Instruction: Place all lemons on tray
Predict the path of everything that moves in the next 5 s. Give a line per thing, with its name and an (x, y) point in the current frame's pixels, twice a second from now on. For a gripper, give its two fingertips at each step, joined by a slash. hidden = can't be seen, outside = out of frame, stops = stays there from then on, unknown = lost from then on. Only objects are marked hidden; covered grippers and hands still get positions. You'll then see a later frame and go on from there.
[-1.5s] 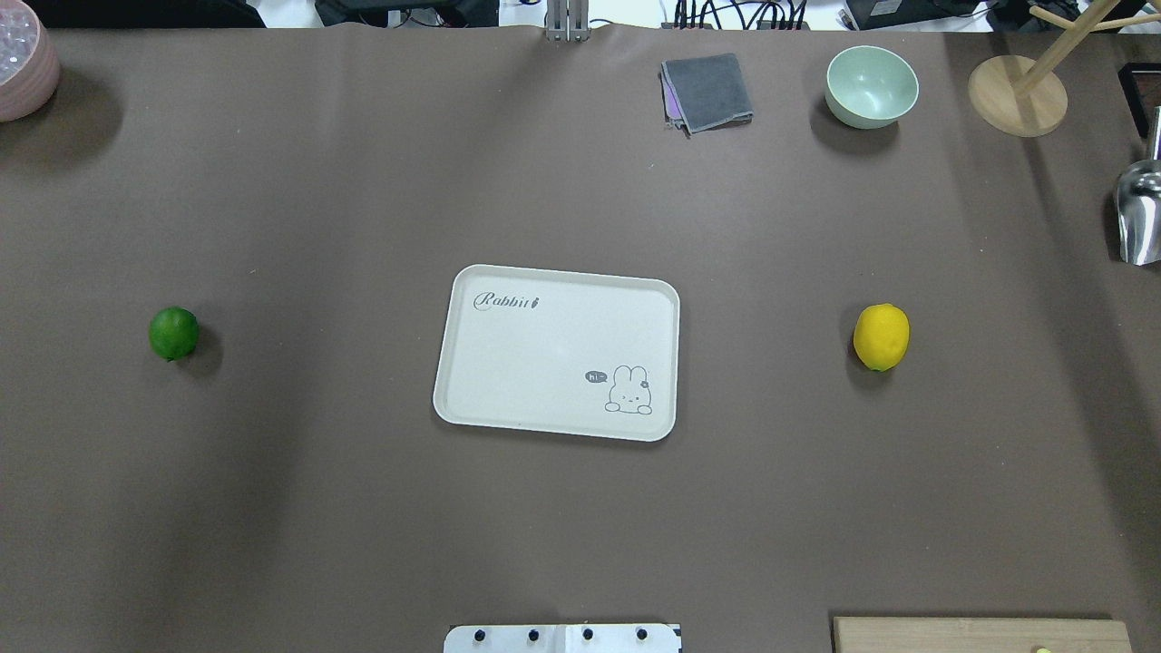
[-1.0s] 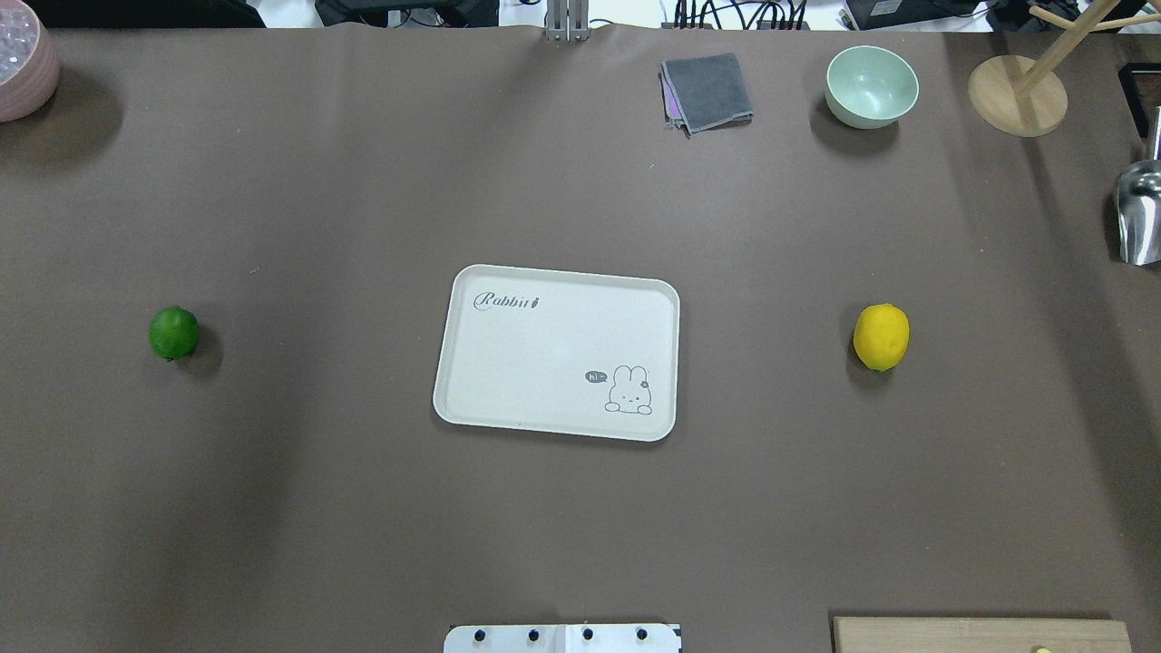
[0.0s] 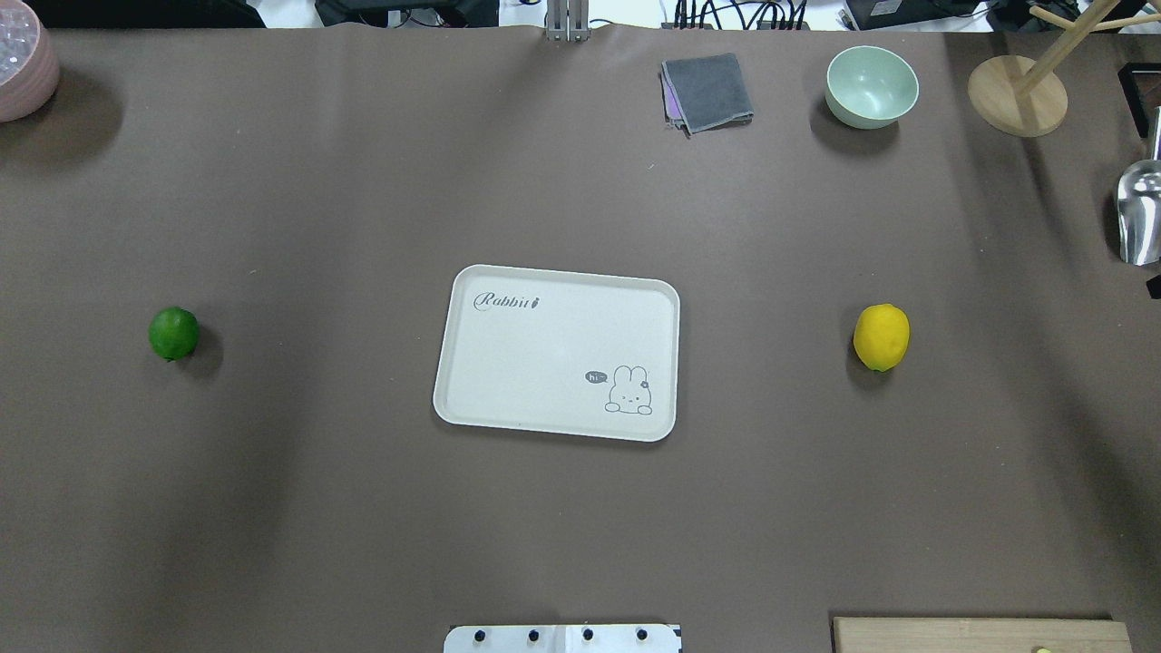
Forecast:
yellow lemon: (882, 337) (882, 337) (882, 337) (882, 337) (882, 337) (882, 334) (882, 330) (833, 299) (782, 270) (719, 288) (657, 306)
robot's left gripper: outside outside outside outside outside outside/(55, 261) (84, 297)/(152, 307) (118, 322)/(181, 333) (135, 338)/(196, 347) (159, 351)/(199, 355) (160, 335)/(190, 338)
robot's right gripper: (1156, 291)/outside (1002, 282)/(1071, 282) (894, 305)/(961, 303) (861, 333)/(924, 328) (857, 352)/(919, 345) (858, 364)/(919, 358) (857, 357)/(898, 353) (827, 326)/(868, 322) (742, 300)/(784, 295) (664, 322)/(708, 320) (622, 343)/(665, 338)

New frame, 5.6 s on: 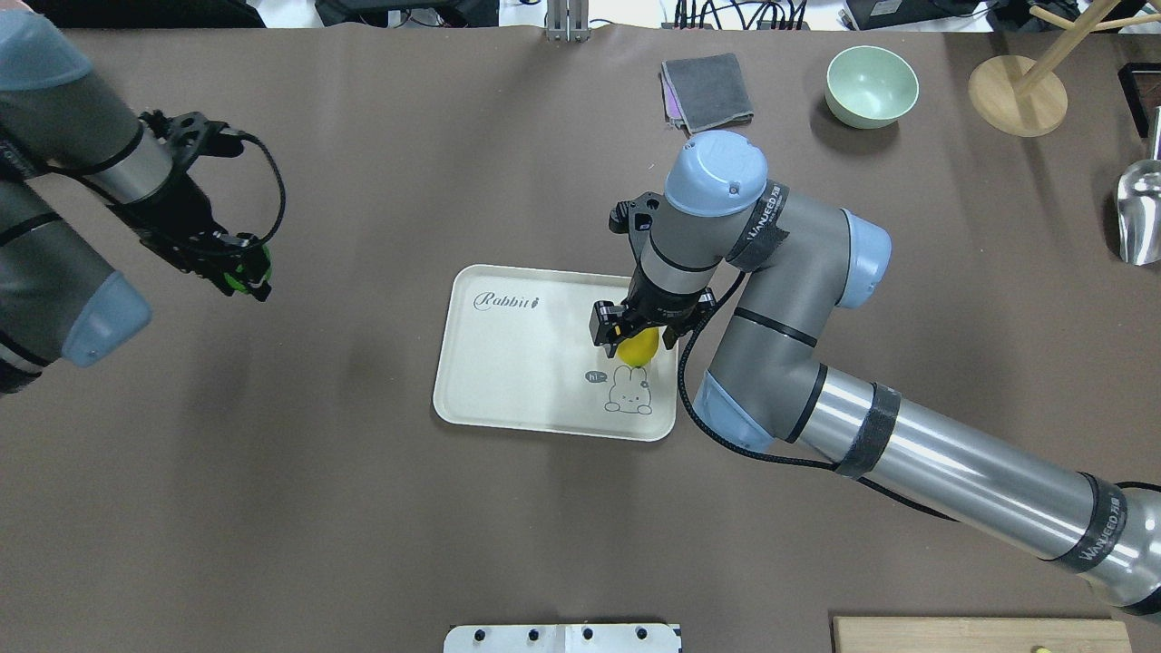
green lemon: (243, 268) (414, 313) (506, 336) (502, 340) stops
robot's left gripper: (255, 288)/(284, 293) (414, 334)/(445, 337) (494, 359)/(526, 362) (482, 360)/(520, 363) (438, 326)/(502, 329) (263, 204)/(341, 223) outside/(55, 155) outside outside outside outside
robot's right gripper: (613, 349)/(667, 341) (632, 291)/(697, 287) (734, 265)/(794, 254) (865, 274)/(923, 258) (1015, 275)/(1071, 251) (1135, 269)/outside outside outside outside stops

